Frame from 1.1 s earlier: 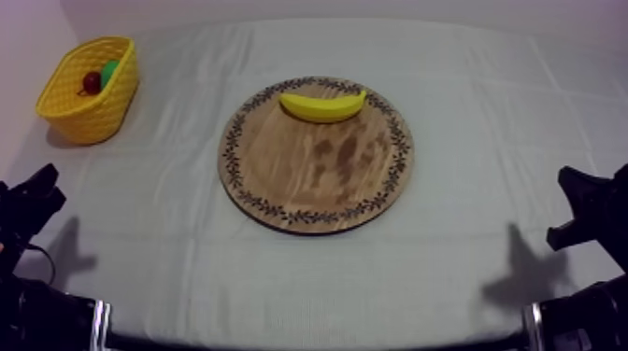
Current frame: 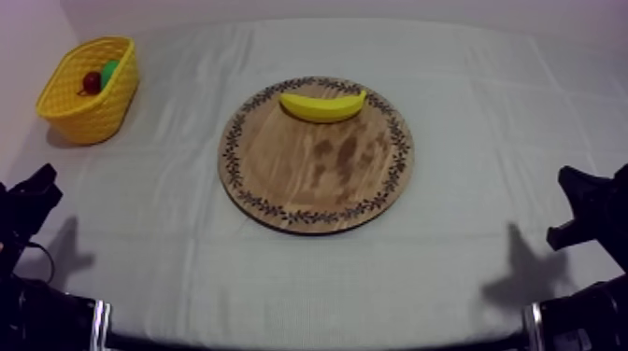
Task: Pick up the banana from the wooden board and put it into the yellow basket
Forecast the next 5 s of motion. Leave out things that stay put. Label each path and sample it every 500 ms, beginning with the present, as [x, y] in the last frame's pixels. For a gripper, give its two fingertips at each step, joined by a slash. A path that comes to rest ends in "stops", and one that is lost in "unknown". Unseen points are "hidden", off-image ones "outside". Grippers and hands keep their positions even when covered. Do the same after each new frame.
robot's left gripper: [50, 171]/[50, 171] [39, 132]/[39, 132] [28, 38]/[28, 38] outside [210, 14]/[210, 14] [280, 51]/[281, 52] [282, 48]/[305, 99] [300, 74]/[319, 125] [311, 79]/[328, 125] [312, 94]/[323, 123] [310, 98]/[317, 113]

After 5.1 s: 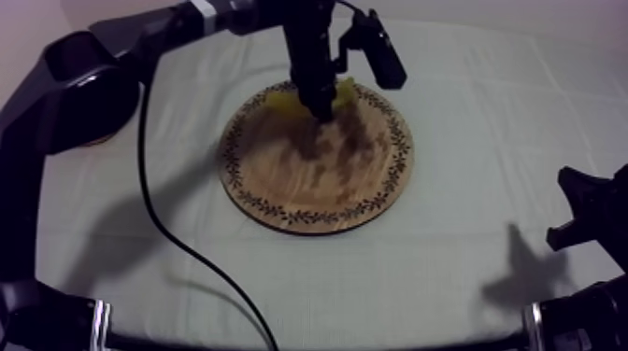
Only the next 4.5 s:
yellow banana: [311, 102] hidden hidden [67, 23] [71, 53] [88, 90] stops
robot's left gripper: [306, 91]/[313, 105] outside/[251, 9] outside [62, 12]/[76, 14] [63, 44]/[81, 45] [42, 39]/[81, 41] [17, 26]/[47, 24] [12, 60]/[21, 59] [27, 123]/[28, 123] [50, 165]/[50, 165]

